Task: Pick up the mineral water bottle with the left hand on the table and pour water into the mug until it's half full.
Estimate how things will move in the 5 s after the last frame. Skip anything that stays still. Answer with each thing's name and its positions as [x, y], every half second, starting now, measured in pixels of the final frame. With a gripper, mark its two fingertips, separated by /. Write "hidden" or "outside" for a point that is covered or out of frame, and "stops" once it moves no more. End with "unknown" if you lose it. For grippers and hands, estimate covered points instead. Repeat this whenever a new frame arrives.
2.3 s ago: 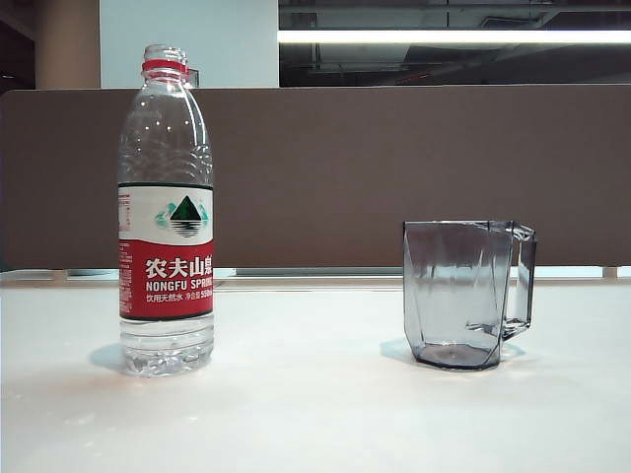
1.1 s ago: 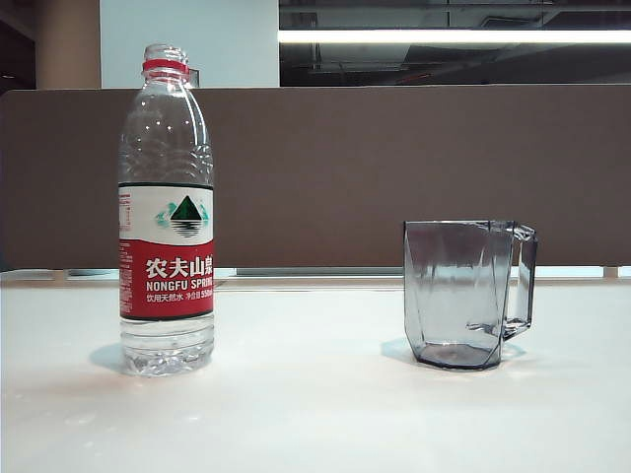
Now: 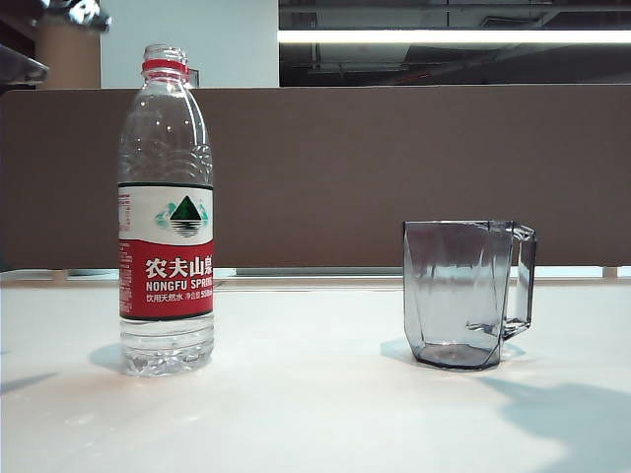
clear water bottle with red label: [167, 217] [167, 217] [167, 217] [178, 217] [181, 217] [181, 217] [180, 217] [179, 218] [194, 205] [216, 187] [254, 197]
robot's left gripper: [41, 76]/[99, 31] [93, 139]/[148, 100] [150, 189]/[194, 158] [184, 220]/[228, 193] [193, 225]/[239, 201] [194, 229]/[240, 205] [198, 226]/[236, 206] [202, 224]/[230, 209] [189, 220]/[223, 209] [225, 190]/[263, 186] [268, 196]/[307, 204]
robot's right gripper: outside [550, 13]/[550, 13] [544, 17]/[544, 17] [545, 20]/[545, 20] [545, 20]/[545, 20] [545, 20]/[545, 20] [545, 20]/[545, 20] [545, 20]/[545, 20] [545, 20]/[545, 20] [552, 35]/[552, 35] [555, 42]/[555, 42]

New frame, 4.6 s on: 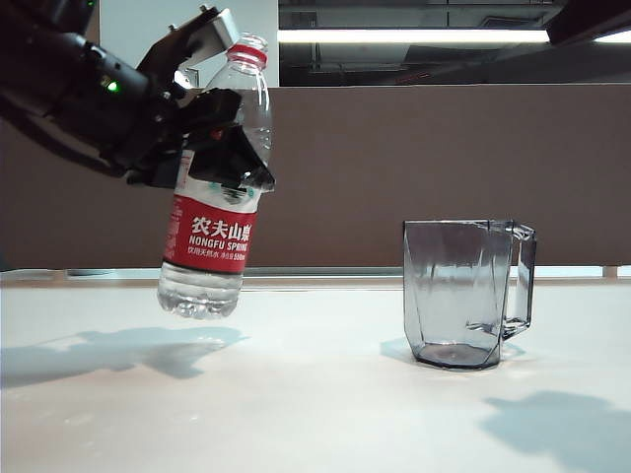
clear water bottle with red label: [222, 182] [266, 202] [306, 191] [314, 200] [318, 215] [328, 207] [336, 202] stops
robot's left gripper: [230, 188]/[268, 184] [277, 204]/[315, 215] [308, 192]/[344, 206] [325, 214]/[351, 246] [325, 211]/[342, 253] [331, 205]/[346, 248] [342, 195]/[351, 240] [346, 193]/[350, 241] [348, 192]/[346, 241] [344, 191]/[340, 240] [344, 191]/[340, 239]
robot's right gripper: [552, 35]/[552, 35] [557, 45]/[557, 45] [557, 45]/[557, 45] [569, 66]/[569, 66] [570, 68]/[570, 68] [570, 67]/[570, 67] [570, 67]/[570, 67] [570, 67]/[570, 67] [570, 67]/[570, 67] [570, 68]/[570, 68] [576, 77]/[576, 77]

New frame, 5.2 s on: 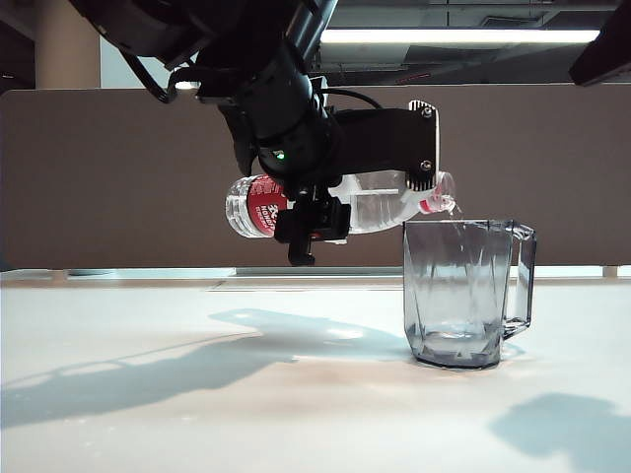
clear water bottle with red label: [338, 200] [336, 195] [332, 189] [331, 190] [331, 190] [331, 190] [331, 190] [332, 191] [326, 183] [289, 148] [225, 172]
robot's left gripper: [345, 190]/[340, 238] [347, 178]/[345, 226] [340, 179]/[336, 226] [339, 179]/[334, 226] [339, 179]/[334, 226] [339, 179]/[334, 226] [339, 179]/[334, 226] [339, 180]/[334, 227] [340, 183]/[353, 226] [289, 151]/[327, 160] [216, 172]/[256, 171]

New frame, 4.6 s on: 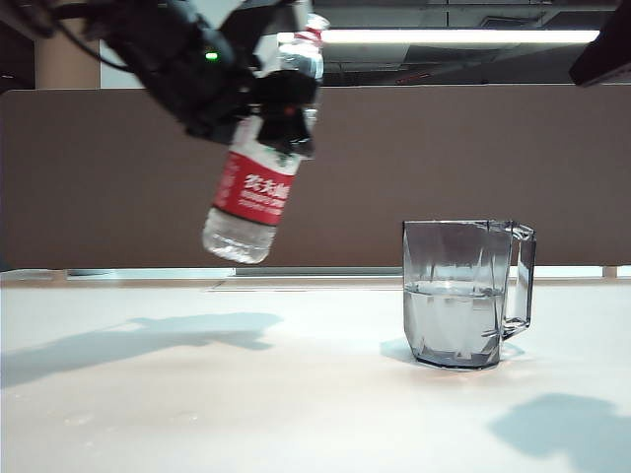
clear water bottle with red label: [269, 144] [216, 179] [177, 193] [156, 202] [150, 213] [158, 216] [168, 216] [175, 216] stops
robot's left gripper: [271, 150]/[311, 155] [210, 181]/[251, 179] [189, 195]/[233, 189] [155, 203]/[202, 200] [148, 218]/[197, 213] [157, 219]/[204, 212] [171, 221]/[217, 212] [175, 228]/[243, 212] [173, 232]/[243, 216] [148, 225]/[218, 215] [136, 218]/[207, 206]

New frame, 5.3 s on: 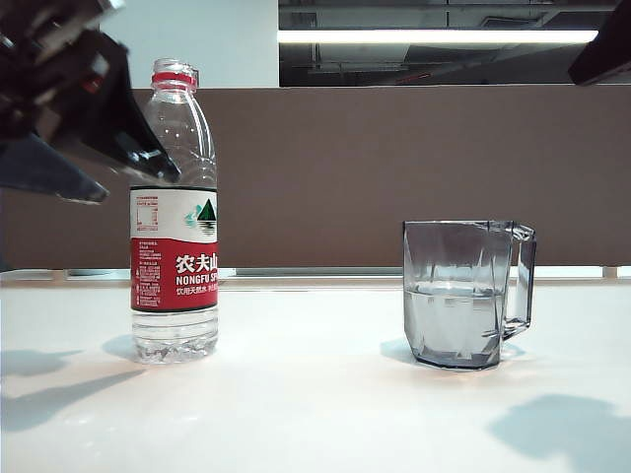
robot's left gripper: [101, 199]/[172, 182] [85, 138]/[86, 137] [25, 108]/[28, 106] outside outside outside outside outside outside outside outside

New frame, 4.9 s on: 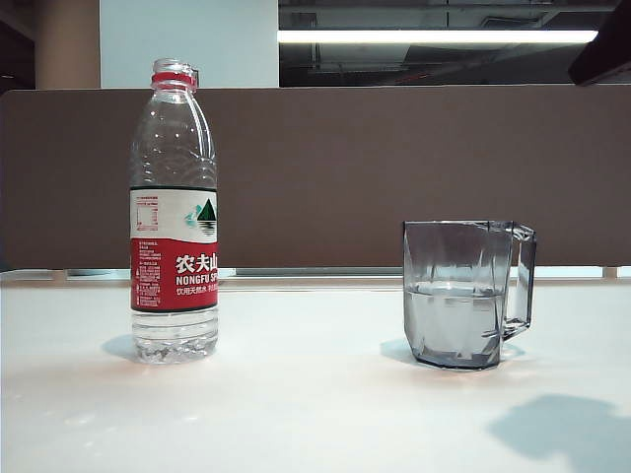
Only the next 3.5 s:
robot's right gripper: [575, 77]/[575, 77] [575, 77]/[575, 77] outside outside outside outside stops

